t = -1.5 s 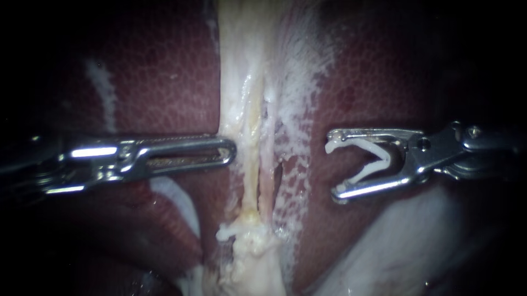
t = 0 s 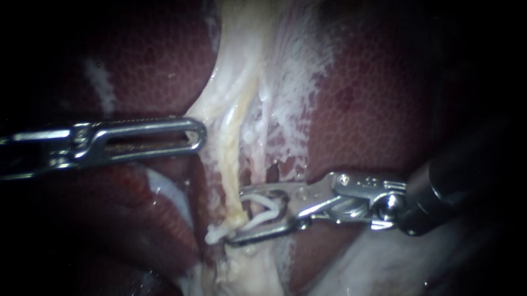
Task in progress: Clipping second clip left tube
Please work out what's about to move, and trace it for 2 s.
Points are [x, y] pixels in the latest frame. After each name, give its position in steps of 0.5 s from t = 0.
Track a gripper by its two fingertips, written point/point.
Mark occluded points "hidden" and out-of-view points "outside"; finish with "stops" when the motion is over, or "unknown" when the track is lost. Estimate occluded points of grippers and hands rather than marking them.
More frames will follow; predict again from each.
white surgical clip: [252, 212] [232, 217] [219, 222] stops
right gripper: [226, 190]/[226, 242] [209, 198]/[206, 246] [196, 211]/[191, 243] [192, 221]/[191, 231] [193, 220]/[191, 230]

